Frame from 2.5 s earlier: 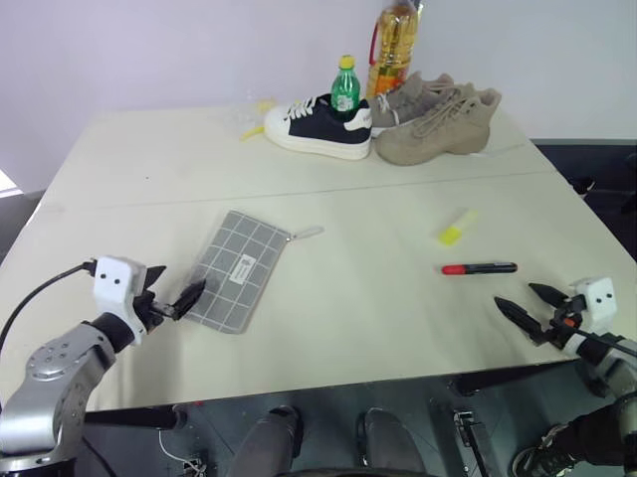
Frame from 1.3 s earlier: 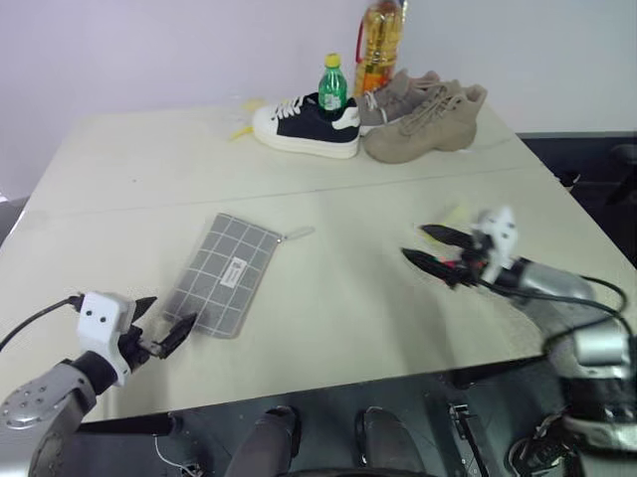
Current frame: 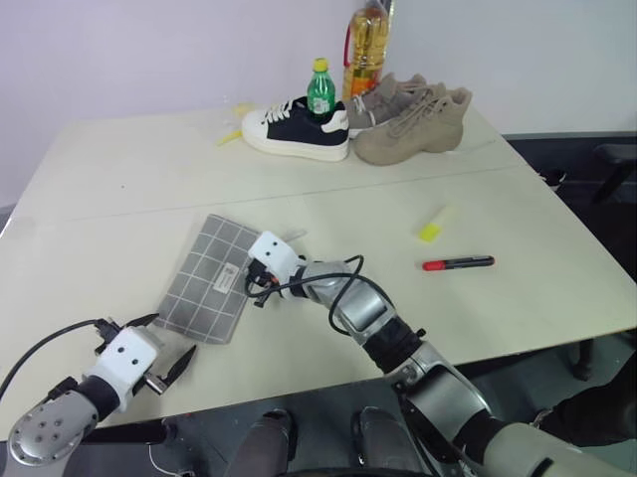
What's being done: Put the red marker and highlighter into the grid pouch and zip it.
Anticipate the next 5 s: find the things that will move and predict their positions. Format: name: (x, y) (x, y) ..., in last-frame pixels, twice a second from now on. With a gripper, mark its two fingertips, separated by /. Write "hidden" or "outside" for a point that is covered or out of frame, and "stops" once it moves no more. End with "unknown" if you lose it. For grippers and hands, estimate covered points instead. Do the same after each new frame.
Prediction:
gray grid pouch: (210, 278) (212, 276) (214, 276) (210, 287) (209, 284) (212, 268) (219, 256) (229, 262) (254, 275) (259, 279) (260, 274)
left gripper: (159, 314)/(196, 345) (181, 290)/(208, 330) (199, 289)/(223, 330) (202, 325)/(230, 365) (205, 306)/(228, 347) (190, 286)/(210, 319) (194, 291)/(198, 298) (206, 303)/(211, 308) (238, 320)/(242, 326) (244, 295)/(258, 326) (247, 286)/(261, 314)
right gripper: (244, 274)/(249, 268) (244, 274)/(249, 269) (243, 276)/(248, 270) (242, 277)/(247, 271) (242, 277)/(247, 271) (242, 278)/(247, 272) (248, 276)/(254, 270) (271, 264)/(278, 258) (259, 275)/(264, 269) (256, 277)/(261, 271) (270, 270)/(278, 259)

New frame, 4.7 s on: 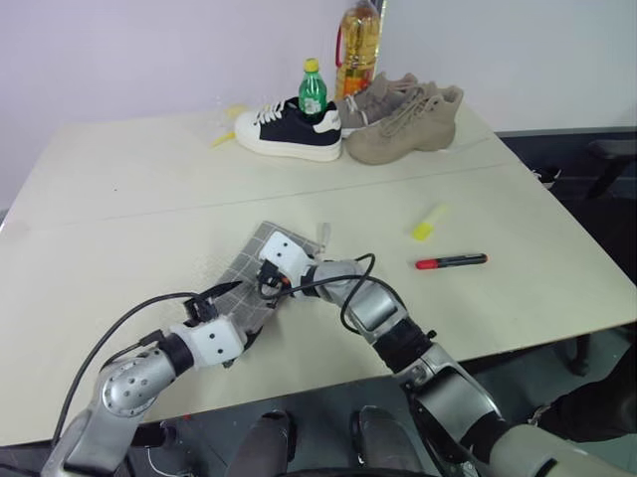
gray grid pouch: (259, 279) (262, 269) (265, 257) (277, 250) (288, 243) (301, 228) (309, 219) (319, 224) (340, 236) (339, 241) (332, 238)
red and black marker: (453, 262) (453, 262) (453, 262) (456, 262) (457, 262) (458, 262) (458, 262) hidden (465, 265) (453, 268) (432, 259)
yellow highlighter: (430, 223) (430, 223) (430, 223) (434, 222) (435, 222) (436, 222) (438, 222) stops
left gripper: (243, 281)/(264, 324) (248, 286)/(259, 308) (249, 284)/(256, 291) (261, 278)/(268, 282) (276, 270)/(283, 274) (291, 255)/(298, 259) (297, 246)/(303, 250) (295, 249)/(301, 255) (301, 258)/(306, 266) (297, 261)/(302, 269) (292, 259)/(297, 267)
right gripper: (256, 277)/(261, 271) (284, 263)/(295, 247) (319, 245)/(338, 217) (325, 241)/(341, 218) (320, 238)/(327, 228) (310, 249)/(314, 244) (307, 267)/(310, 253) (372, 265)/(384, 232) (438, 265)/(454, 242) (442, 271)/(450, 259) (427, 261)/(430, 254)

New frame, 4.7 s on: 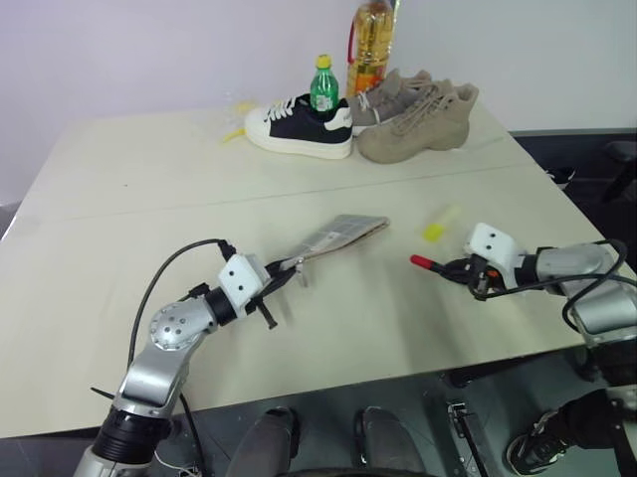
gray grid pouch: (333, 240) (331, 237) (329, 235) (331, 240) (343, 247) (341, 239) (327, 227) (331, 224) (330, 222) (333, 223) (342, 234)
red and black marker: (445, 270) (424, 251) (403, 233) (398, 237) (368, 249) (340, 243) hidden (337, 230) (334, 228) (334, 228) (339, 237)
yellow highlighter: (441, 224) (441, 224) (441, 224) hidden hidden (441, 224) (441, 224) (443, 224) (435, 197) (409, 192) (377, 225)
left gripper: (293, 259)/(298, 267) (292, 258)/(297, 266) (291, 257)/(296, 265) (295, 264)/(300, 272) (307, 268)/(310, 276) (298, 256)/(302, 265) (286, 238)/(291, 247) (293, 236)/(298, 245) (292, 235)/(297, 244) (292, 236)/(297, 245) (308, 248)/(312, 257)
right gripper: (439, 272)/(443, 265) (419, 254)/(422, 246) (398, 236)/(401, 228) (390, 239)/(393, 232) (353, 255)/(355, 248) (350, 239)/(359, 196) (410, 210)/(443, 191) (435, 220)/(456, 214) (432, 207)/(441, 201) (409, 204)/(416, 187) (375, 235)/(378, 213)

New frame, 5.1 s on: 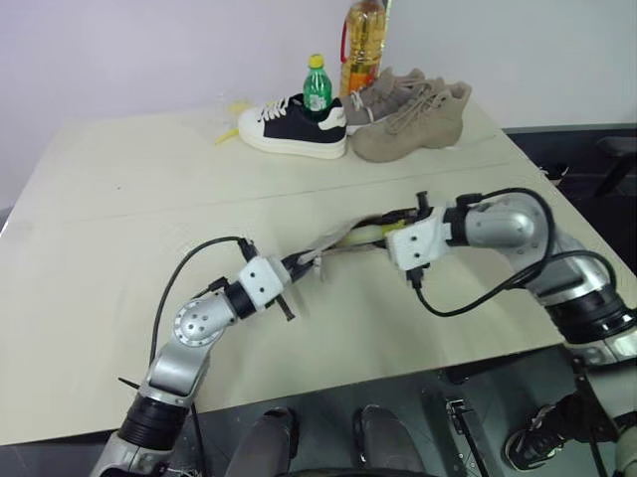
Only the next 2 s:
gray grid pouch: (344, 236) (343, 217) (331, 196) (331, 209) (331, 225)
yellow highlighter: (370, 234) (350, 240) hidden hidden hidden
left gripper: (312, 251)/(316, 260) (307, 239)/(311, 247) (299, 218)/(305, 224) (298, 224)/(305, 229) (293, 230)/(299, 234)
right gripper: (368, 242)/(369, 221) (355, 237)/(362, 191) (349, 219)/(365, 183) (357, 206)/(365, 192) (386, 186)/(390, 180)

